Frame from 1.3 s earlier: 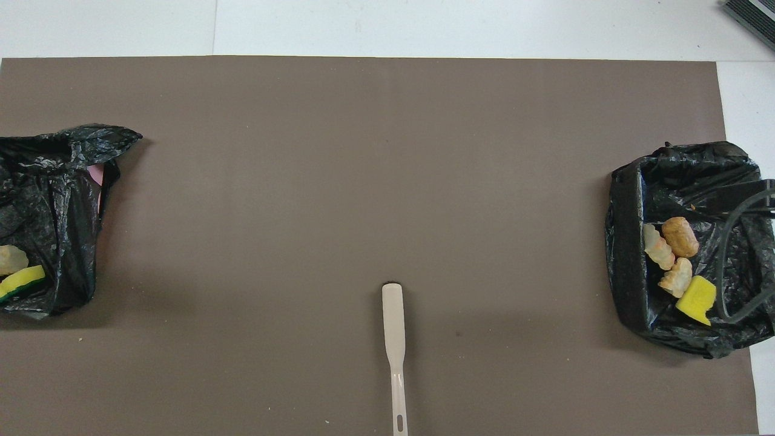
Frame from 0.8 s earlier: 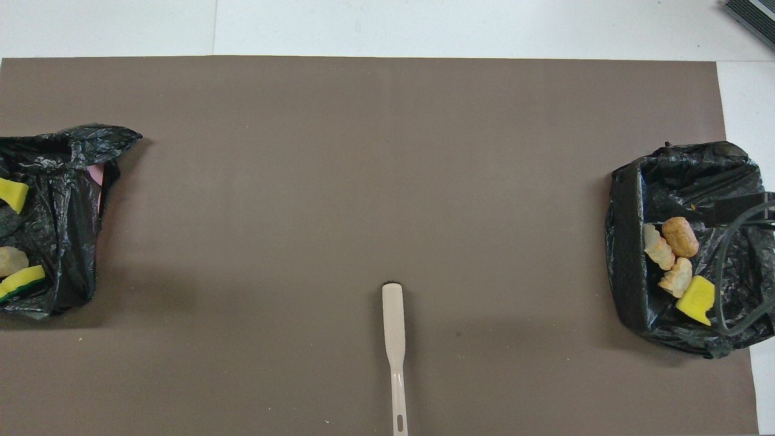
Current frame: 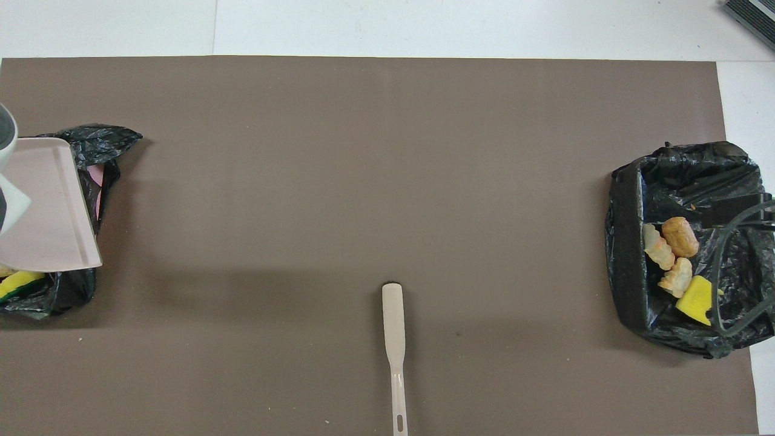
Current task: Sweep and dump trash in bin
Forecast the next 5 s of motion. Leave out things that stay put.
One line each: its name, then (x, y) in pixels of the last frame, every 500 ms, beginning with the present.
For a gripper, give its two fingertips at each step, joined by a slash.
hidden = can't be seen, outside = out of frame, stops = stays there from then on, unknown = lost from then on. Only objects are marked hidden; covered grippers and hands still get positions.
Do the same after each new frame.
pale pink dustpan: (30, 207) (75, 206) (130, 206) (207, 209) (272, 203) (314, 179) (359, 170) (374, 176) (381, 184) (386, 189) (387, 190)
robot's left gripper: outside outside (73, 268)/(53, 258) (176, 284)/(157, 276) (252, 286)/(232, 282) (310, 255)/(290, 252) (363, 238)/(346, 235) (366, 239)/(350, 237) (374, 249)/(359, 246) (385, 248)/(359, 244) (393, 245)/(350, 238)

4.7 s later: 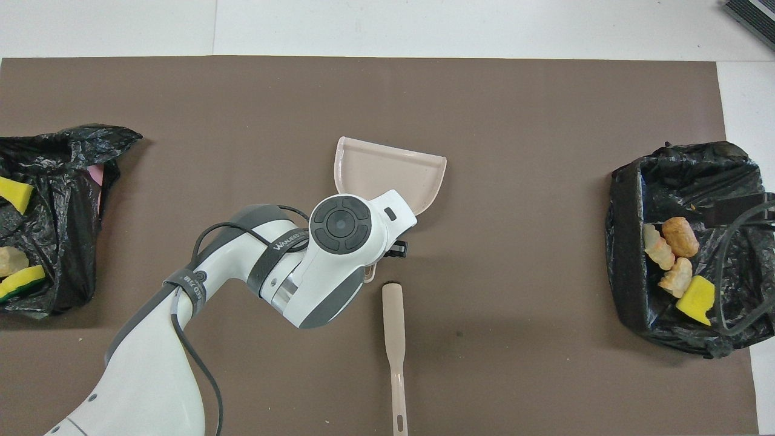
robot's left gripper: (390, 248)/(353, 242) (388, 241)/(344, 234) (344, 222)/(297, 220) (270, 201)/(221, 195) (188, 178)/(137, 167) (140, 173)/(84, 163) (131, 175)/(71, 171) (124, 174)/(64, 171) (114, 169)/(48, 166) (96, 203)/(25, 200) (91, 217)/(20, 215)

